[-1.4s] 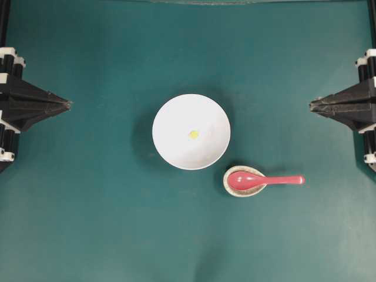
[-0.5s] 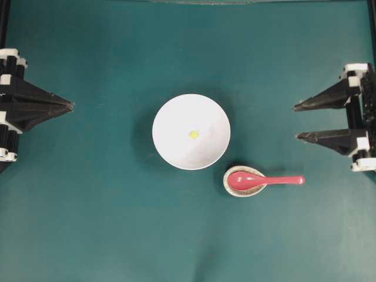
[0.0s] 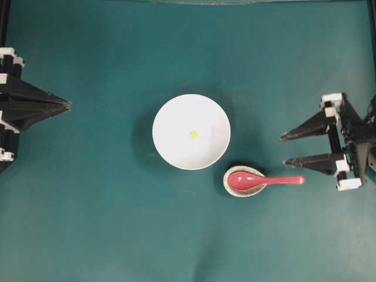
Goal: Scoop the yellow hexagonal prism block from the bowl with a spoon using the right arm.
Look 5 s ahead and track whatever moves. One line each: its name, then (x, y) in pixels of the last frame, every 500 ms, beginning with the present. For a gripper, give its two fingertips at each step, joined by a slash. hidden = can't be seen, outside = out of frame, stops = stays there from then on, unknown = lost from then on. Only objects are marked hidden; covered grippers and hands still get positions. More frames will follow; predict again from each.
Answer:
red spoon: (261, 180) (261, 180) (261, 180) (261, 180) (261, 180) (260, 181) (258, 177) (249, 165) (237, 149) (233, 138) (229, 127)
robot's right gripper: (291, 171)/(284, 132) (281, 186)/(275, 151) (275, 199)/(271, 166) (276, 196)/(273, 162) (275, 195)/(273, 163) (272, 190)/(271, 170) (273, 192)/(271, 171) (260, 175)/(260, 153) (248, 154)/(248, 133) (242, 137)/(244, 117) (232, 131)/(234, 111)

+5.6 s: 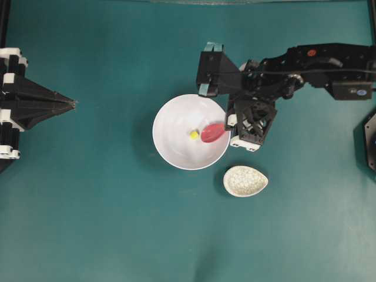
red spoon: (224, 127) (213, 130) (201, 124) (193, 123) (190, 121) (190, 118) (187, 118) (187, 119) (190, 119) (203, 110) (215, 104)
yellow hexagonal prism block: (193, 135) (187, 133) (173, 128) (166, 128) (163, 127) (161, 124) (160, 123) (161, 123) (164, 122) (175, 111) (187, 105)
robot's right gripper: (226, 134)/(228, 114) (213, 135)/(216, 116) (201, 130)/(204, 111) (191, 129)/(194, 109) (189, 126)/(193, 107) (191, 124)/(195, 104) (189, 124)/(193, 105) (188, 127)/(192, 108) (195, 126)/(199, 106) (211, 118)/(215, 97) (227, 113)/(232, 92)

